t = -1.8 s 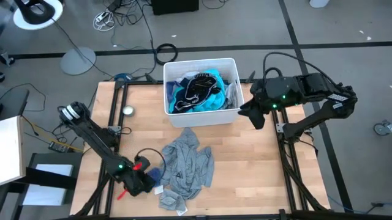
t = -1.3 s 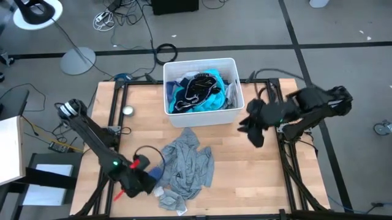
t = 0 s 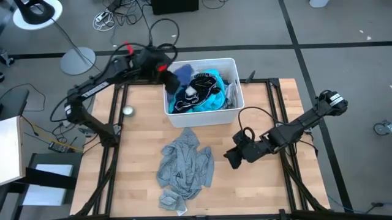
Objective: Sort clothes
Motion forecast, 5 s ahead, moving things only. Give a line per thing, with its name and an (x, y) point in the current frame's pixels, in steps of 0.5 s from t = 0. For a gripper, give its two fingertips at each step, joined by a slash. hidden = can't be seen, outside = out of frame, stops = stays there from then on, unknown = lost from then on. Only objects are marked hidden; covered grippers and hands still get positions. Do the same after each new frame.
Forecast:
blue sock: (183, 78) (187, 85) (190, 91) (190, 91) (190, 91) (190, 91) (190, 91) (189, 92) (188, 94) stops
large gray shirt: (186, 164) (186, 164) (186, 164) (186, 164) (187, 161) (193, 132) (203, 98) (210, 103) (215, 107) stops
robot's left gripper: (175, 75)/(176, 76) (166, 71)/(169, 75) (137, 94)/(141, 98) (149, 128)/(151, 130) (155, 136)/(157, 139) (154, 132)/(157, 135) (154, 128)/(157, 132) (152, 125)/(155, 128) (152, 124)/(155, 127) (153, 126)/(156, 129) (155, 126)/(158, 129)
robot's right gripper: (224, 156)/(227, 153) (221, 152)/(223, 149) (204, 159)/(205, 154) (189, 167)/(189, 161) (189, 163)/(189, 162) (190, 102)/(190, 101) (218, 7)/(219, 6) (216, 14)/(216, 14) (203, 87)/(205, 86) (197, 107)/(203, 102) (206, 86)/(214, 81)

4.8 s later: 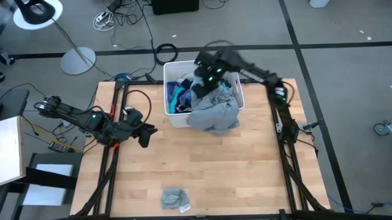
large gray shirt: (213, 107) (213, 106) (213, 106) (213, 106) (213, 104) (211, 98) (208, 96) (209, 101) (213, 98) (213, 96) (216, 99)
robot's left gripper: (155, 126)/(158, 129) (156, 126)/(158, 129) (156, 125)/(159, 128) (158, 128)/(160, 131) (158, 131)/(160, 133) (158, 128)/(160, 131) (158, 128)/(160, 131) (158, 128)/(160, 131) (158, 128)/(160, 132) (164, 142)/(165, 145) (171, 175)/(173, 179)
robot's right gripper: (198, 99)/(205, 94) (225, 88)/(234, 80) (238, 125)/(249, 118) (221, 139)/(229, 134) (212, 125)/(213, 125) (208, 84)/(209, 84) (195, 72)/(195, 71) (192, 96)/(198, 92) (197, 93)/(204, 89) (213, 83)/(219, 78) (232, 101)/(236, 95)

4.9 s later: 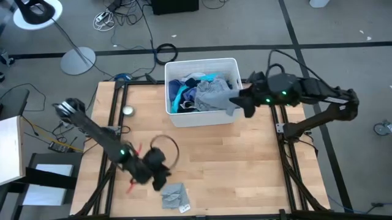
large gray shirt: (216, 96) (218, 111) (218, 108) (217, 105) (217, 105) (217, 105) (217, 105) (217, 105) (215, 102) (213, 100) (212, 99)
gray sock with white tag: (175, 197) (175, 197) (171, 181) (168, 166) (175, 140) (184, 94) (183, 105) stops
robot's left gripper: (170, 169)/(172, 174) (175, 185)/(177, 189) (172, 179)/(172, 179) (165, 155)/(165, 155) (169, 141)/(169, 141) (175, 73)/(175, 73) (172, 74)/(175, 78) (141, 91)/(144, 95) (150, 121)/(152, 124) (157, 127)/(159, 131) (163, 125)/(163, 130)
robot's right gripper: (230, 98)/(234, 93) (235, 107)/(238, 101) (239, 110)/(241, 103) (244, 126)/(251, 121) (231, 144)/(237, 141) (227, 147)/(233, 145) (225, 140)/(231, 138) (216, 129)/(222, 125) (211, 119)/(213, 117) (206, 84)/(206, 83) (201, 80)/(201, 80)

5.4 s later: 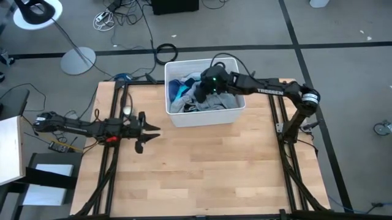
robot's left gripper: (161, 129)/(160, 135) (158, 128)/(158, 134) (158, 128)/(158, 134) (158, 128)/(158, 134) (154, 127)/(154, 133) stops
robot's right gripper: (197, 86)/(198, 85) (199, 99)/(204, 94) (205, 79)/(211, 74) (246, 95)/(248, 88) (251, 118)/(250, 110) (249, 131)/(247, 123) (246, 137)/(244, 129) (248, 127)/(248, 118) (249, 128)/(248, 119) (245, 128)/(245, 119) (244, 125)/(245, 117)

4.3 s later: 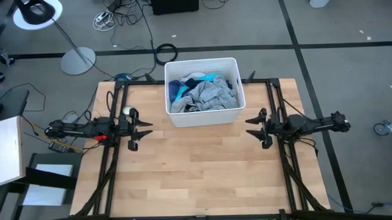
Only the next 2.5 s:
robot's right gripper: (246, 131)/(245, 122) (245, 129)/(245, 120) (248, 109)/(253, 103) stops

